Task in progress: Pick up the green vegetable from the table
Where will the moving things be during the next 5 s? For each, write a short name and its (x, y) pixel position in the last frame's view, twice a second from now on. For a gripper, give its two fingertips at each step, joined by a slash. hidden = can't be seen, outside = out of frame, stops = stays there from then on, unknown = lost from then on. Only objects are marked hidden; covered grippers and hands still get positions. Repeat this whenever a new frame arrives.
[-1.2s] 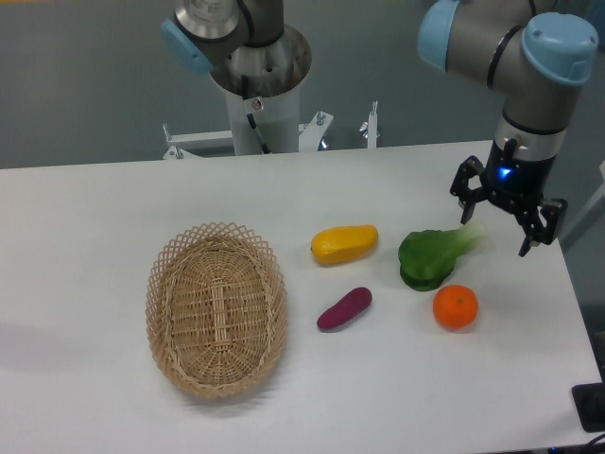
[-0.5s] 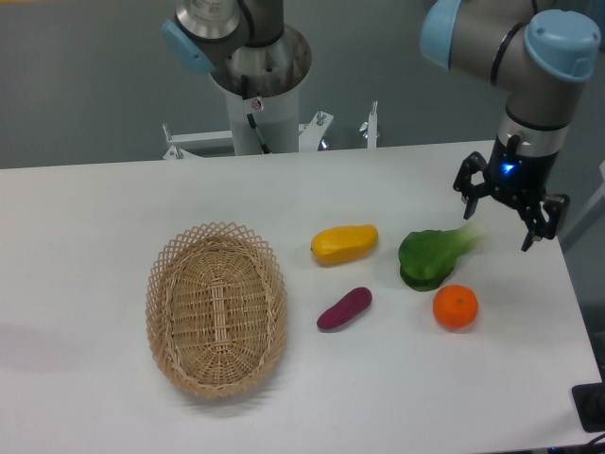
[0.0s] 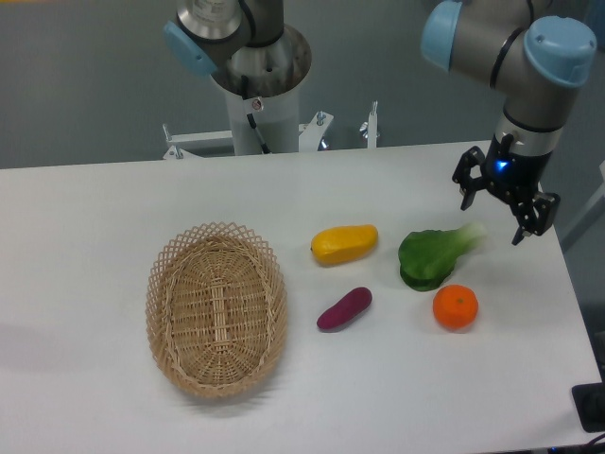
green leafy vegetable: (435, 255) (435, 255) (435, 255) (435, 256) (435, 257) (439, 255) (453, 246) (459, 243) (432, 261) (424, 271) (422, 279)
gripper: (515, 240)/(467, 208) (520, 223)/(485, 187) (507, 239)/(473, 206) (492, 246)/(459, 213) (483, 248)/(458, 222) (480, 242)/(469, 231) (500, 227)/(488, 216) (512, 220)/(498, 209) (467, 242)/(449, 233) (463, 247)/(443, 239) (460, 253)/(441, 245)

